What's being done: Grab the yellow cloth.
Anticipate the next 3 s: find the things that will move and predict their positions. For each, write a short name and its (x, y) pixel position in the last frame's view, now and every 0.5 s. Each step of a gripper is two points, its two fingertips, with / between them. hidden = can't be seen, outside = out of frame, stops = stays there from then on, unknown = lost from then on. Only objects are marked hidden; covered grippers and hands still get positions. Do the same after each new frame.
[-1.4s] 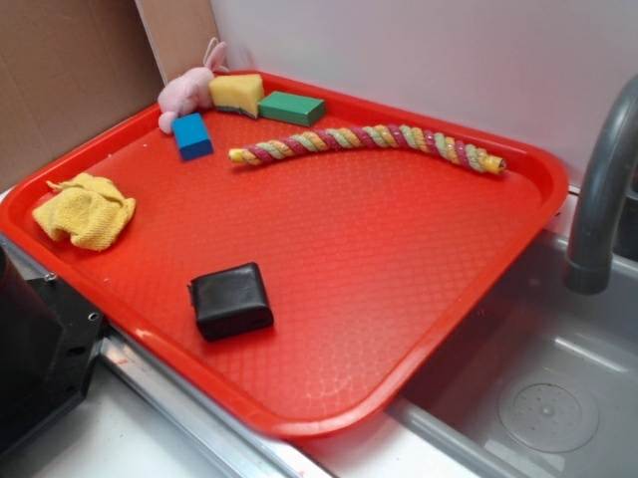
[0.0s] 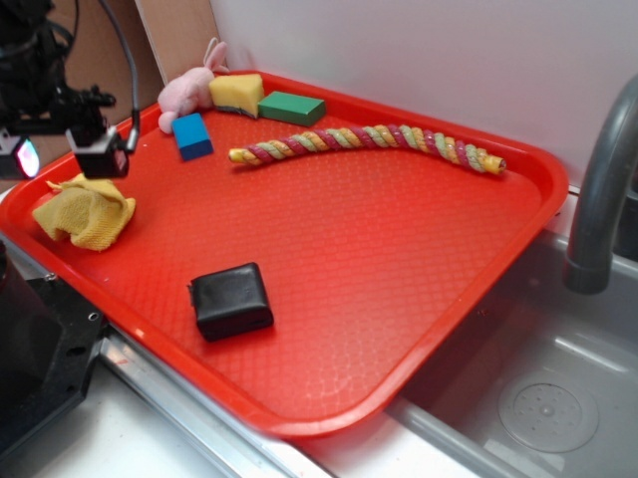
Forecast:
yellow cloth: (86, 211) (87, 211) (91, 212) (93, 217) (86, 146) (78, 55) (74, 1)
robot's right gripper: (32, 168)/(105, 166) (53, 203)/(122, 202) (83, 209)/(141, 208) (105, 212)/(138, 212) (91, 158)/(106, 162) (107, 3)/(126, 10) outside

